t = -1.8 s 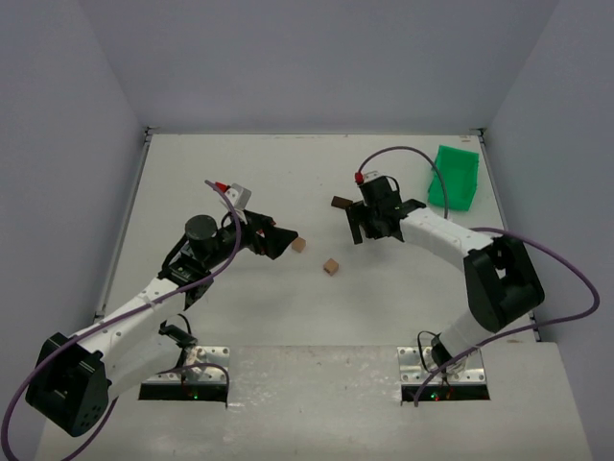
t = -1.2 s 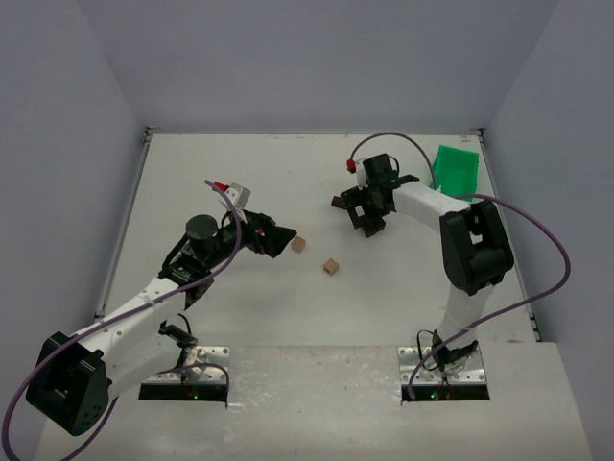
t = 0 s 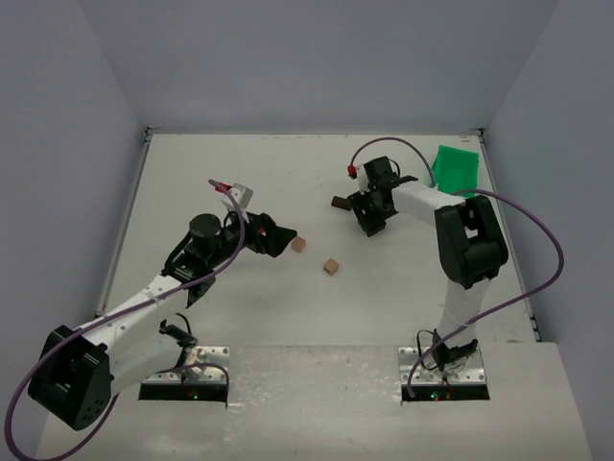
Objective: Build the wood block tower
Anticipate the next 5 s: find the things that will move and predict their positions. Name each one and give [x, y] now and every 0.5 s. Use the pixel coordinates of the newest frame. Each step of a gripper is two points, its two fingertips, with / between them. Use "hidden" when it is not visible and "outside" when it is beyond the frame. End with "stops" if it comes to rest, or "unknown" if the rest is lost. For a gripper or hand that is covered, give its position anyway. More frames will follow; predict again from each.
robot's left gripper: [272, 217]/[296, 232] [273, 217]/[296, 232] [258, 213]/[285, 222] [235, 219]/[265, 218] [229, 221]/[260, 218] [235, 223]/[266, 221] [242, 216]/[272, 216] [245, 218]/[276, 218] [246, 219]/[276, 219] stops
robot's right gripper: [364, 226]/[383, 219] [361, 227]/[385, 217] [361, 207]/[391, 199] [378, 250]/[410, 249] [380, 247]/[411, 247] [365, 255]/[394, 248] [361, 250]/[390, 241] [359, 246]/[389, 238] [357, 247]/[386, 238] [347, 260]/[373, 247] [319, 272]/[341, 252]

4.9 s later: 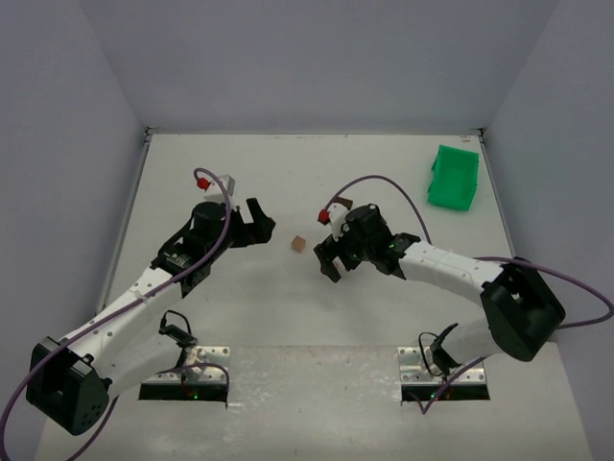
robot's right gripper: [321, 271]/[343, 251] [324, 280]/[341, 263] [330, 271]/[336, 265] [331, 257]/[337, 252] [364, 216]/[371, 212] [370, 219]/[377, 216] [372, 221]/[378, 217] [372, 220]/[379, 216] [373, 220]/[379, 217] [371, 220]/[379, 216] [367, 221]/[382, 213]

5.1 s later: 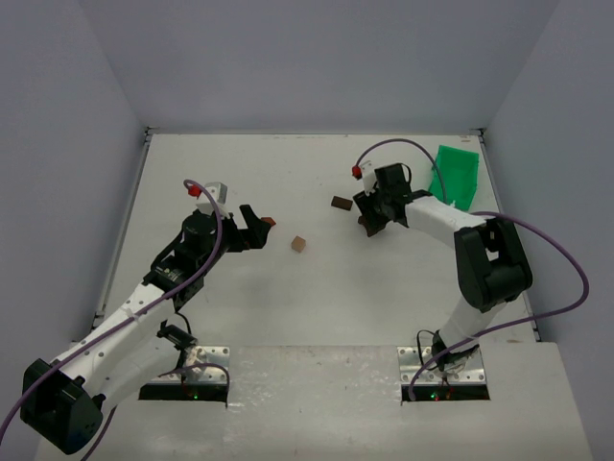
robot's right gripper: [367, 221]/[382, 213] [336, 216]/[359, 196] [295, 249]/[311, 224] [293, 249]/[305, 232] [295, 246]/[299, 241] [313, 215]/[319, 210] [368, 200]/[375, 197] [370, 208]/[377, 205] [370, 212]/[376, 209] stops

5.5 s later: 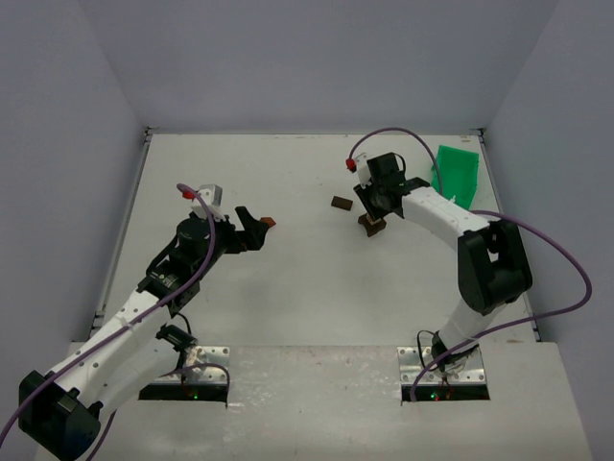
robot's right gripper: [371, 213]/[379, 209] [371, 212]/[378, 208] [371, 209]/[378, 205] [371, 208]/[378, 204] [370, 210]/[378, 206] [364, 214]/[385, 203] [366, 211]/[389, 200] [367, 209]/[390, 198] [367, 208]/[391, 197] [358, 211]/[382, 198] [332, 199]/[348, 179]

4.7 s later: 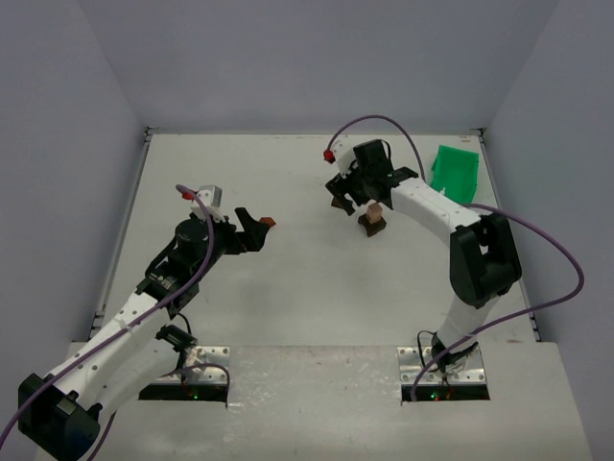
dark brown rectangular block: [342, 203] [342, 203] [342, 203] [342, 203] [345, 198] [357, 186] [378, 203] stops
robot's right gripper: [343, 204]/[362, 187] [330, 209]/[343, 191] [331, 209]/[340, 195] [338, 206]/[346, 195] [341, 205]/[344, 201] [344, 175]/[351, 172] [374, 202]/[380, 199] [370, 205]/[376, 201] stops

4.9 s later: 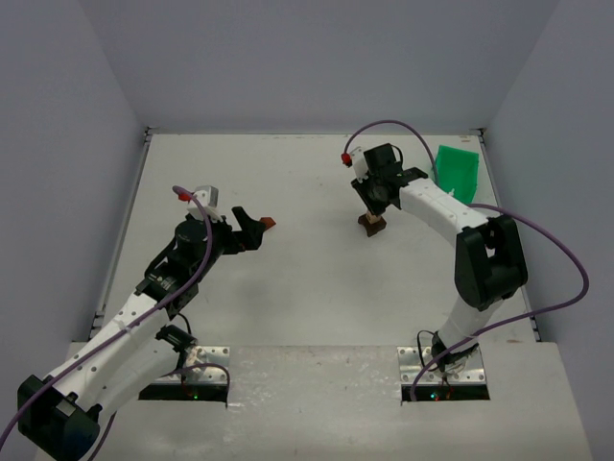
robot's left gripper: [232, 223]/[263, 224] [232, 223]/[263, 224] [232, 223]/[263, 224] [232, 223]/[263, 224] [221, 224]/[253, 220] stops
robot's right gripper: [370, 207]/[377, 203] [370, 207]/[378, 203] [368, 208]/[379, 201] [363, 206]/[379, 194] [301, 221]/[309, 191] [271, 234]/[270, 206] [264, 234]/[262, 213] [265, 236]/[262, 217] [264, 238]/[262, 221] [263, 234]/[262, 223] [270, 218]/[271, 211]

